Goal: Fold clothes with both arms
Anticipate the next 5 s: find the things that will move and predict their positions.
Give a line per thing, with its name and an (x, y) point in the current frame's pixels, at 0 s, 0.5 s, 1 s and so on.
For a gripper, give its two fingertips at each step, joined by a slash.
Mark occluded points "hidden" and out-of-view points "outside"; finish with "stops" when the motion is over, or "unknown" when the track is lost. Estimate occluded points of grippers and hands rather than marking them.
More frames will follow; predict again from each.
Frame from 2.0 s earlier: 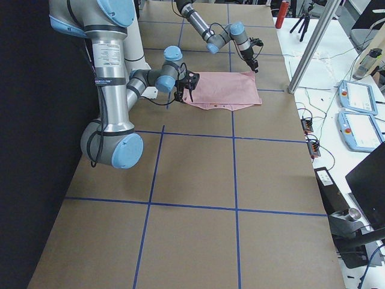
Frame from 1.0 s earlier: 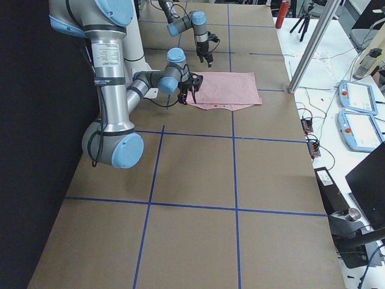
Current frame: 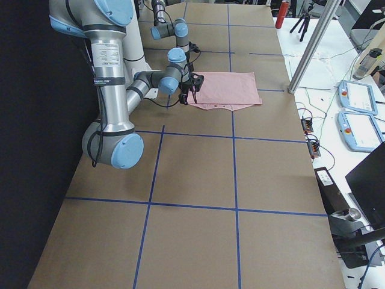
robot's left gripper: (182, 72)/(189, 77) (180, 72)/(186, 77) (182, 75)/(183, 76) (183, 74)/(183, 74) (184, 73)/(184, 73) (187, 70)/(187, 70) stops
robot's right gripper: (192, 92)/(186, 104) (192, 93)/(187, 105) (192, 93)/(187, 105) (194, 94)/(189, 106) (198, 93)/(191, 104) (193, 97)/(186, 106) (190, 100)/(183, 108) (189, 100)/(183, 108) (189, 101)/(186, 105) (190, 102)/(189, 102) (190, 97)/(190, 97)

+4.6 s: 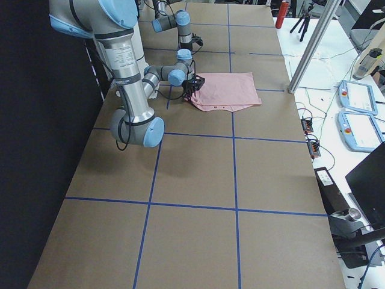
pink garment: (223, 91) (218, 89) (213, 87) (211, 86) (215, 88) (220, 89) (224, 89) (227, 89) stops
robot's left gripper: (189, 70)/(189, 70) (186, 68)/(186, 68) (174, 61)/(174, 61) (172, 61)/(172, 61) (194, 63)/(194, 63) (216, 63)/(216, 63) (239, 63)/(242, 65) (243, 56)/(249, 59) (247, 31)/(249, 35) (243, 3)/(241, 10) outside
robot's right gripper: (190, 101)/(190, 101) (190, 95)/(189, 95) (181, 86)/(181, 86) (179, 83)/(179, 84) (198, 86)/(198, 86) (222, 88)/(222, 89) (249, 93)/(247, 98) (261, 93)/(257, 104) (272, 110)/(271, 122) (261, 147)/(266, 163) (229, 170)/(235, 190)

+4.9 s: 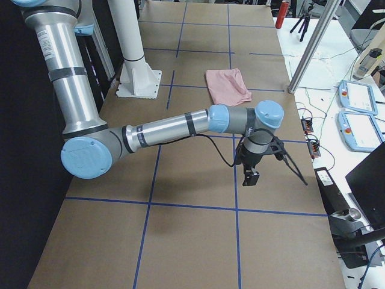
robot's left gripper: outside outside/(223, 2) outside/(218, 4) stops
robot's right gripper: (234, 167)/(241, 187) (218, 179)/(223, 201) (221, 185)/(223, 207) (227, 178)/(227, 199) (226, 176)/(227, 197) (224, 178)/(224, 198) (223, 178)/(222, 198) (222, 178)/(222, 198) (222, 179)/(221, 200) (220, 181)/(219, 202) (220, 182)/(219, 202)

